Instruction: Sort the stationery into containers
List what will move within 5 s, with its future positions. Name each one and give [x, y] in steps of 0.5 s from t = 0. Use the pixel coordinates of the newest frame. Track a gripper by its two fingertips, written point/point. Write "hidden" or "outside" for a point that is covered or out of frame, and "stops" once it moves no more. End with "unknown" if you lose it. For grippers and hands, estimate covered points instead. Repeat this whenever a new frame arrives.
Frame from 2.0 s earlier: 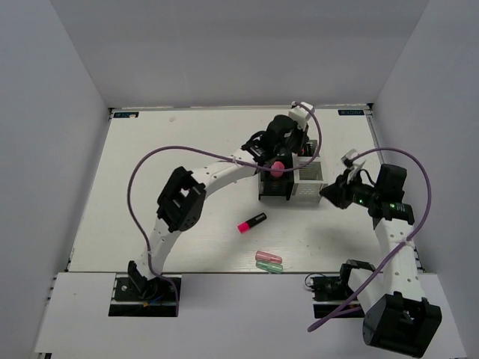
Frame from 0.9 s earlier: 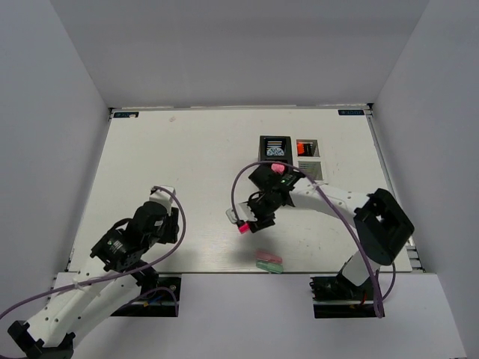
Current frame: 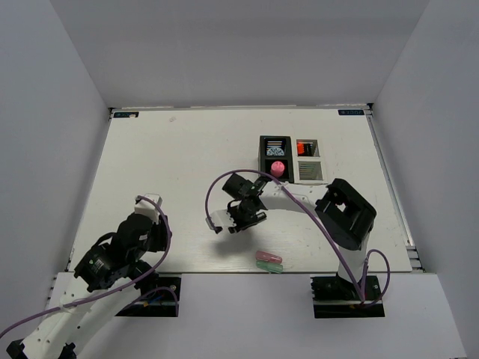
pink-capped black highlighter: [253, 220] hidden hidden hidden [334, 162] [355, 163] [365, 164] stops
robot's left gripper: [156, 230]/[170, 232] [156, 231]/[171, 233] [159, 231]/[173, 233] [161, 231]/[175, 233] [161, 231]/[175, 233] [163, 231]/[176, 233] [170, 231]/[171, 231] [173, 232]/[173, 233] stops
robot's right gripper: [242, 229]/[240, 224] [230, 190]/[230, 184] [288, 131]/[294, 128] [304, 130]/[310, 129] [316, 124]/[316, 124] [317, 123]/[323, 123] [361, 123]/[372, 127] [366, 160]/[372, 163] [365, 167]/[376, 174] [358, 161]/[369, 169] [358, 160]/[367, 170]

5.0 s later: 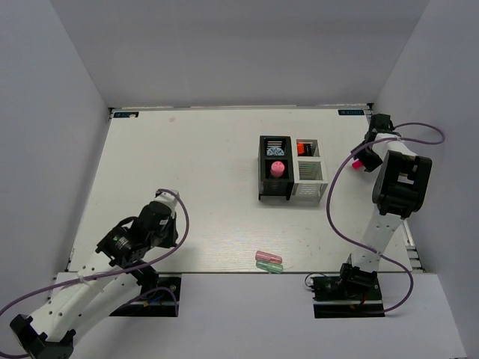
pink-capped black highlighter: [364, 161] [362, 161] [358, 163] [344, 162] [333, 123] [315, 115] [307, 128] [306, 137] [305, 147] stops
robot's left gripper: [176, 235]/[176, 235] [176, 235]/[177, 236] [176, 235]/[176, 235] [175, 236]/[175, 236] [173, 236]/[174, 236] [175, 235]/[175, 235] [175, 235]/[175, 235] [174, 236]/[175, 236] [175, 236]/[175, 236] [181, 234]/[183, 235] [245, 232]/[249, 236]
robot's right gripper: [358, 160]/[367, 170] [361, 155]/[370, 164] [360, 159]/[364, 162] [344, 158]/[349, 161] [339, 111]/[344, 110] [308, 113]/[310, 110] [304, 127]/[305, 124] [305, 135]/[306, 131] [305, 144]/[309, 138] [312, 132]/[312, 132] [319, 160]/[321, 158]

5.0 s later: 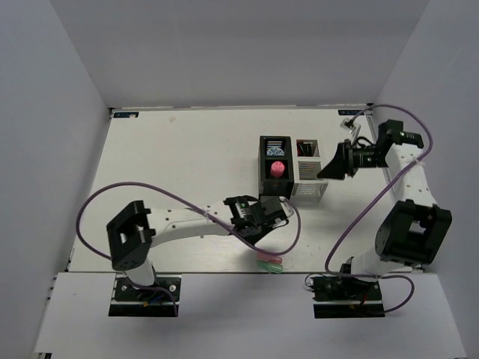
translucent pink tube: [269, 257] [269, 257] [269, 257] [267, 257] [264, 254] [261, 251] hidden [317, 162] hidden hidden [308, 178]
robot's left gripper: [249, 234]/[251, 238] [263, 239]/[267, 246] [266, 253]/[269, 260] [263, 252]/[266, 261] [261, 249]/[263, 254] [254, 231]/[257, 237] [302, 169]/[307, 174] [315, 160]/[320, 164] [307, 161]/[316, 168] [313, 162]/[313, 162] [216, 194]/[233, 204]
robot's right gripper: [317, 175]/[322, 171] [317, 190]/[320, 187] [319, 190]/[323, 187] [321, 191]/[325, 187] [323, 193]/[327, 189] [323, 199]/[336, 190] [334, 196]/[334, 196] [339, 194]/[339, 194] [333, 198]/[344, 193] [340, 185]/[341, 183] [308, 195]/[310, 185]

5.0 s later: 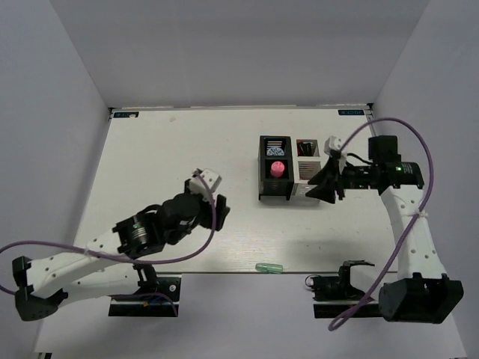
translucent green tube: [269, 268] [269, 268] [269, 268] [270, 267] [270, 266] [271, 264] [272, 258] hidden hidden hidden [309, 176]
robot's left gripper: [210, 197]/[229, 207] [175, 217]/[197, 226] [160, 220]/[183, 226] [153, 223]/[176, 228] stops
robot's right gripper: [305, 194]/[307, 183] [285, 260]/[286, 245] [281, 265]/[282, 247] [267, 270]/[268, 251] [265, 270]/[267, 251] [265, 266]/[266, 258] [266, 251]/[267, 245] [275, 166]/[280, 161] [304, 153]/[310, 151] [304, 156]/[309, 154] [301, 159]/[310, 155]

